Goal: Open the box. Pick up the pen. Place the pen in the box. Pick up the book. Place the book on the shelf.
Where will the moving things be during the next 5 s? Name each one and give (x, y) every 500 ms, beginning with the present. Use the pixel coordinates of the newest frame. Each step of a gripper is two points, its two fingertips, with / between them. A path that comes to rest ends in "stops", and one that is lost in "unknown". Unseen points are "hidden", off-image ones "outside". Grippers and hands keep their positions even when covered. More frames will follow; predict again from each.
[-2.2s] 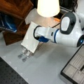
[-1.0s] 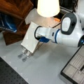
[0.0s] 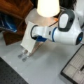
white book: (30, 37) (31, 35) (32, 33) (34, 30) (35, 24) (35, 17) (34, 11) (32, 7) (30, 5) (28, 2) (26, 1)
gripper: (36, 32)/(37, 32) (35, 29)/(35, 29) (39, 28)/(39, 28) (42, 25)/(43, 26) (43, 20)/(44, 20) (43, 12)/(44, 12) (42, 4)/(43, 5) outside/(41, 0) outside outside outside

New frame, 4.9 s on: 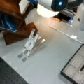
white book: (27, 1) (26, 1) (25, 1) (25, 2) (26, 3) stops
gripper: outside outside outside outside outside outside outside/(48, 0) (44, 1)/(56, 8) (50, 10)/(62, 18) (49, 16)/(61, 23) (48, 21)/(60, 27)

